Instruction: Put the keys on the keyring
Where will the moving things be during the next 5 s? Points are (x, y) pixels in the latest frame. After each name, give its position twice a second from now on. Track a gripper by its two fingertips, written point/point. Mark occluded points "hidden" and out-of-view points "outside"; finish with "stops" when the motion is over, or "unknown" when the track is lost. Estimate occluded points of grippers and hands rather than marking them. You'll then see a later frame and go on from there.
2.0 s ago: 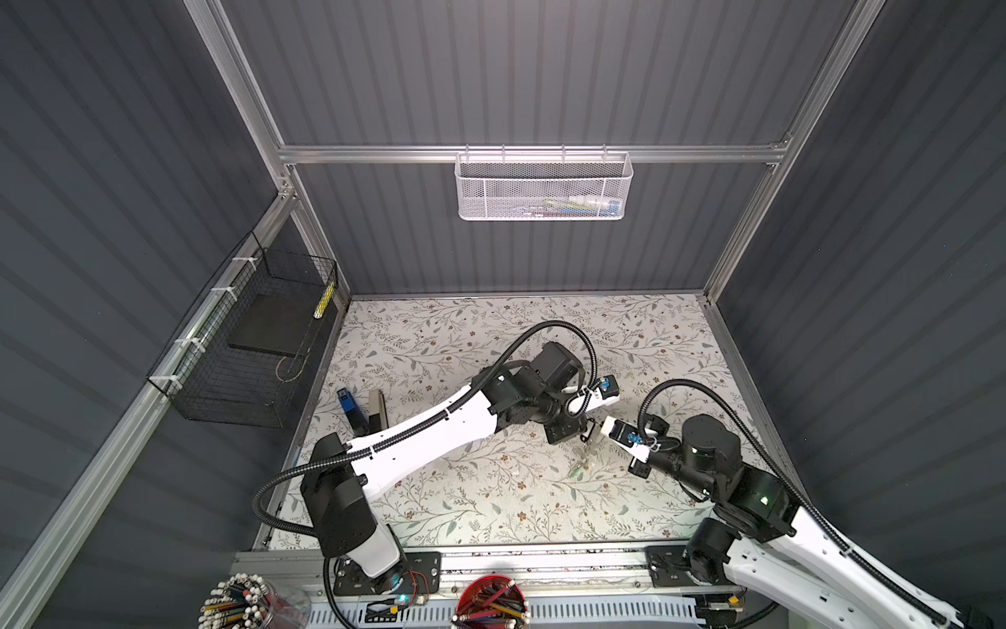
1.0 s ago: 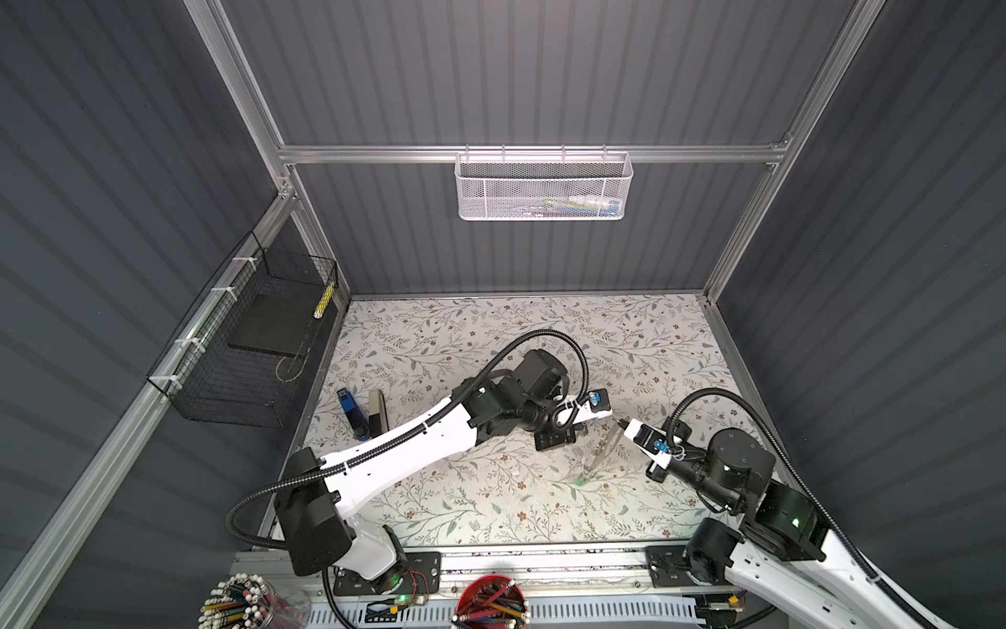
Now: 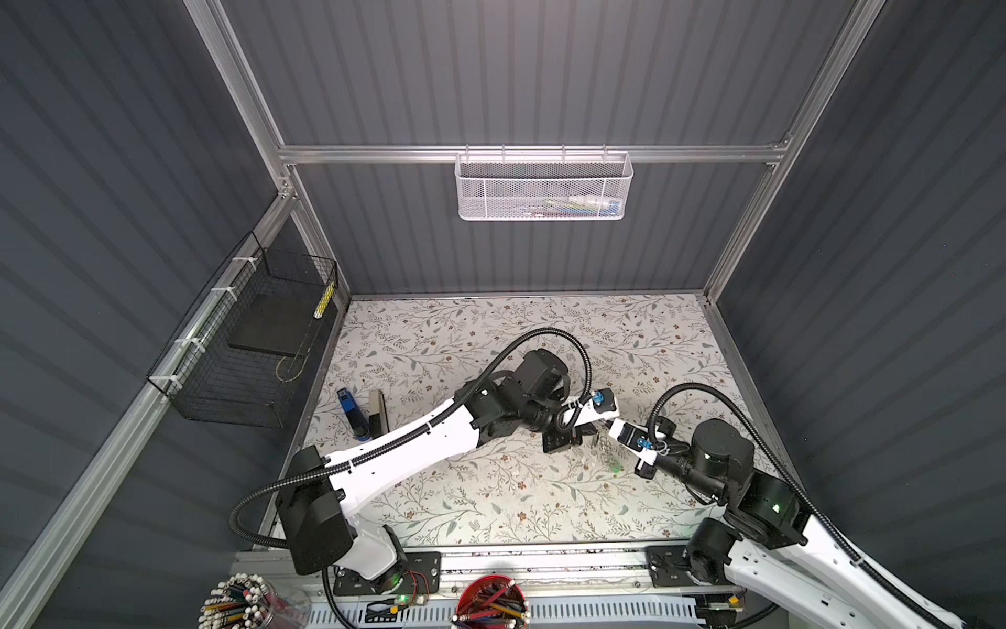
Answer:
large flat metal keyring: (602, 442) (599, 444) (599, 447) (593, 452) (587, 455) (579, 459) (577, 459) (577, 456) stops
key with green tag: (615, 465) (595, 463) (595, 471) (582, 485) (578, 488) (568, 489) (568, 484) stops
robot's left gripper: (594, 432)/(595, 432) (597, 427)/(597, 427) (591, 423)/(591, 423) (595, 430)/(595, 433) (578, 412)/(581, 433) (582, 416)/(583, 432) (583, 426)/(584, 439) (582, 431)/(582, 432) (585, 416)/(585, 416) (579, 431)/(579, 431) (578, 431)/(578, 431)
robot's right gripper: (607, 423)/(607, 423) (607, 427)/(607, 427) (606, 429)/(606, 429) (605, 430)/(605, 430) (599, 431)/(599, 430) (592, 435)/(592, 435) (589, 434)/(589, 434) (588, 436)/(591, 430) (602, 435)/(610, 421) (588, 432)/(592, 423) (584, 429)/(585, 427)

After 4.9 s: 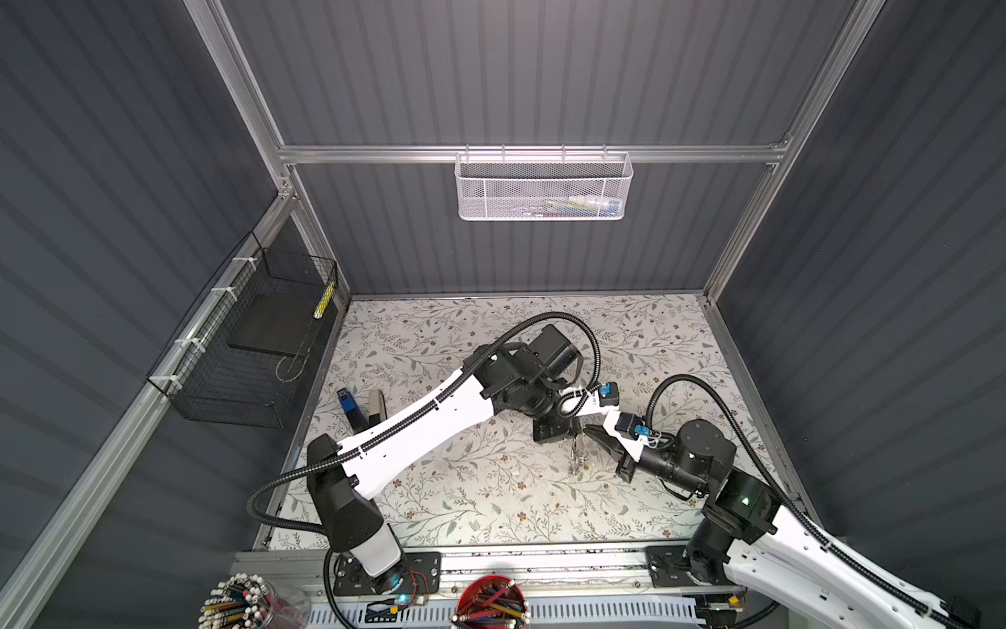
robot's left gripper: (578, 432)/(578, 432) (573, 421)/(575, 434) (565, 411)/(569, 428) (571, 420)/(573, 434) (573, 427)/(573, 429) (575, 426)/(575, 426) (571, 415)/(572, 415) (569, 422)/(569, 423) stops
robot's right gripper: (584, 429)/(586, 427) (587, 430)/(587, 430) (583, 425)/(583, 425) (579, 424)/(579, 424) (578, 425)/(578, 425) (581, 425)/(583, 420) (595, 429)/(605, 410) (579, 430)/(585, 415) stops

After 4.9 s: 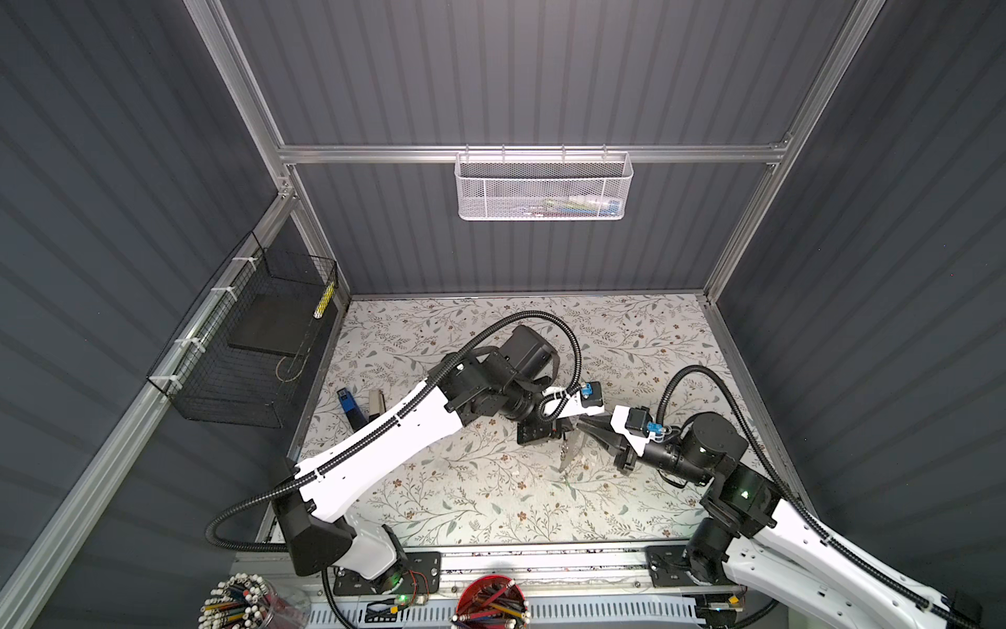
large flat metal keyring: (572, 445) (572, 447) (571, 446) (569, 448) (570, 447) (574, 444) (578, 440) (581, 434) (582, 430) stops
robot's left gripper: (569, 429)/(569, 429) (570, 429)/(570, 430) (569, 429)/(569, 430) (559, 412)/(562, 433) (567, 408)/(570, 420) (567, 404)/(574, 424) (572, 413)/(578, 431) (574, 414)/(581, 433) (571, 414)/(581, 430) (579, 411)/(587, 421) (578, 407)/(583, 413)
robot's right gripper: (578, 424)/(580, 418) (577, 427)/(580, 418) (575, 426)/(575, 426) (577, 424)/(577, 424) (576, 419)/(576, 419) (581, 417)/(581, 417) (582, 415)/(582, 415) (584, 412)/(584, 411) (588, 403)/(588, 403) stops

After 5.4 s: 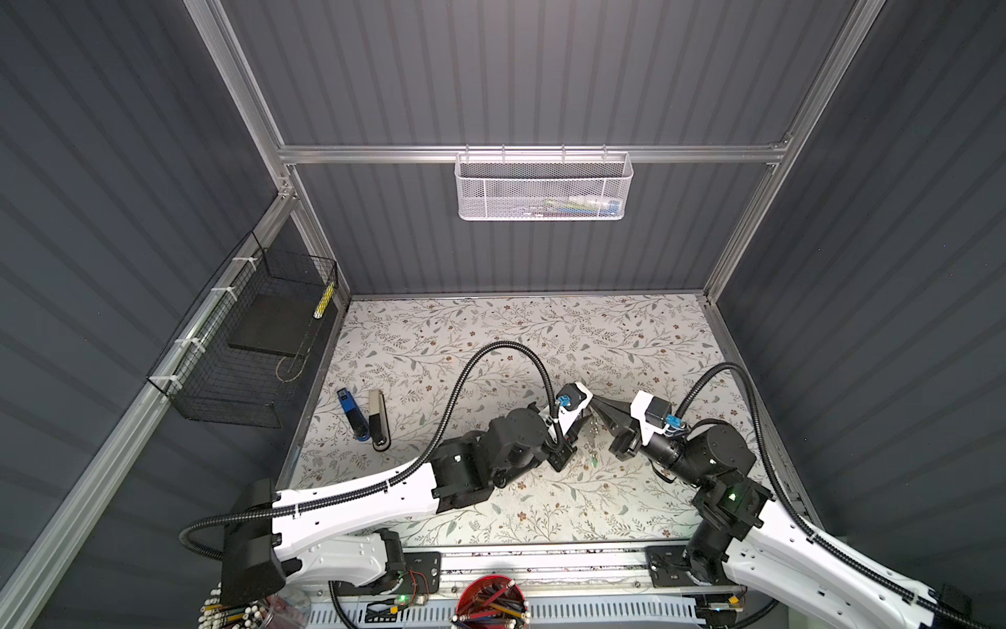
large flat metal keyring: (585, 421) (583, 423) (592, 427) (594, 431) (590, 437) (584, 445) (567, 441) (581, 443) (589, 437) stops
key with green tag: (572, 458) (572, 464) (596, 461) (600, 464) (604, 481) (582, 474) (559, 467) (577, 482) (591, 468) stops
robot's right gripper: (589, 397)/(589, 397) (590, 397)/(590, 397) (593, 398)/(593, 398) (596, 403)/(596, 403) (590, 410)/(590, 410) (587, 416)/(587, 416) (585, 419)/(585, 419) (584, 418)/(585, 417) (601, 417)/(611, 401) (596, 418)/(601, 408) (590, 413)/(594, 406)

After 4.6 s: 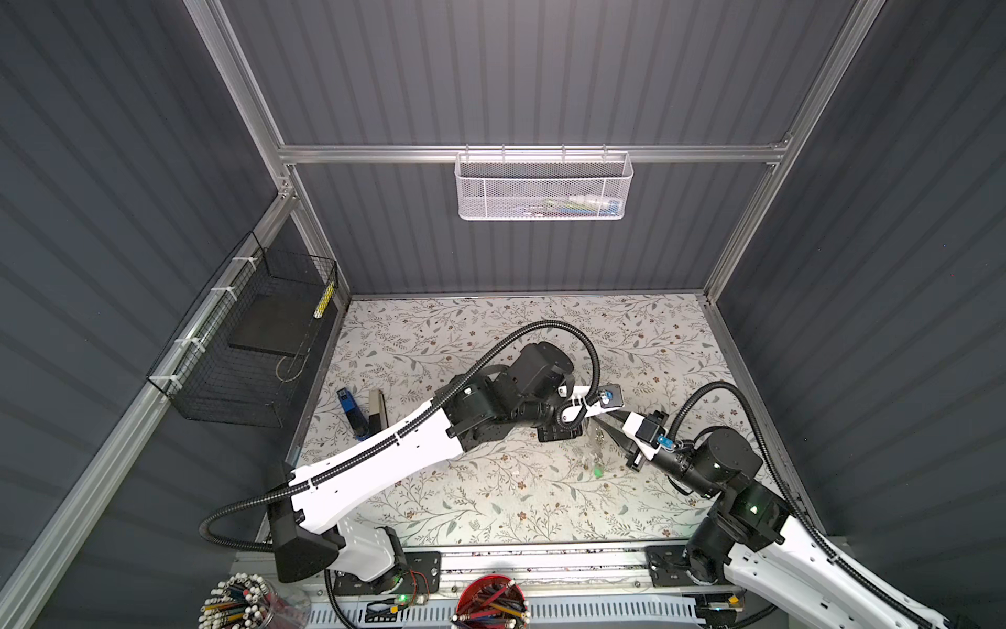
large flat metal keyring: (594, 436) (591, 432) (585, 437) (594, 436) (586, 415) (582, 423) (598, 426) (605, 403) (604, 401) (589, 422) (593, 428)
key with green tag: (597, 470) (593, 462) (577, 483) (596, 469) (575, 440) (563, 459) (590, 471) (585, 440) (596, 447) (571, 459) (583, 464)

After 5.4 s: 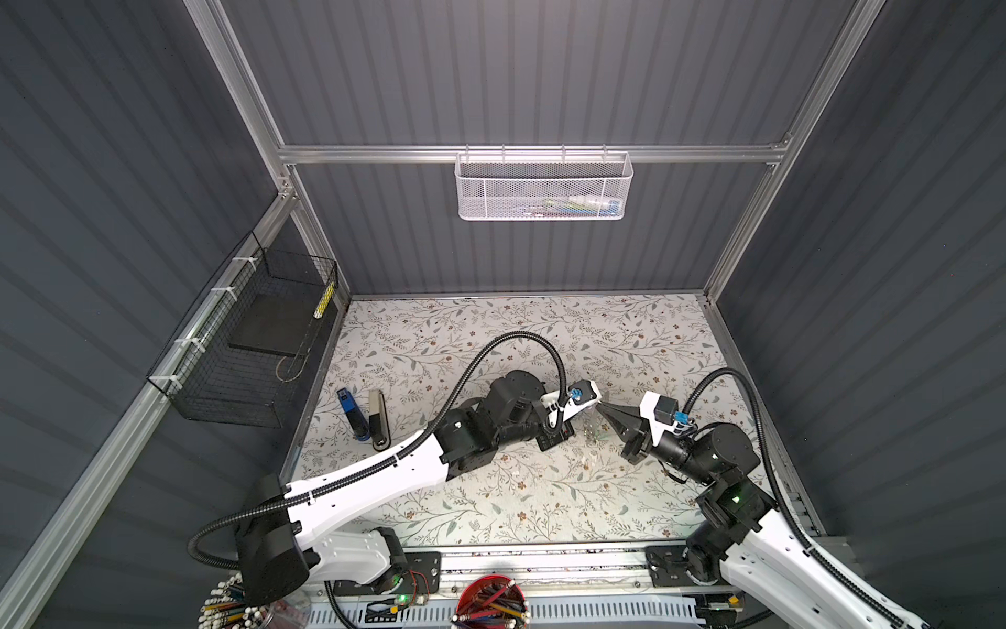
key with green tag: (582, 454) (566, 453) (577, 467) (595, 461) (585, 444) (607, 438) (620, 433) stops
robot's left gripper: (580, 404)/(581, 406) (578, 406)/(579, 407) (580, 399)/(580, 400) (581, 401)/(582, 402) (610, 385)/(611, 386) (597, 400)/(598, 401) (529, 426)/(529, 426) (524, 418)/(524, 419) (516, 422)/(517, 425) (497, 404)/(505, 416) (403, 382)/(441, 387)
robot's right gripper: (598, 405)/(598, 405) (594, 410)/(594, 410) (592, 413)/(595, 407) (615, 400)/(633, 384) (657, 396)/(687, 387) (658, 393)/(690, 388) (629, 401)/(657, 392) (619, 406)/(648, 397) (616, 405)/(645, 395) (616, 402)/(649, 391) (638, 379)/(674, 377)

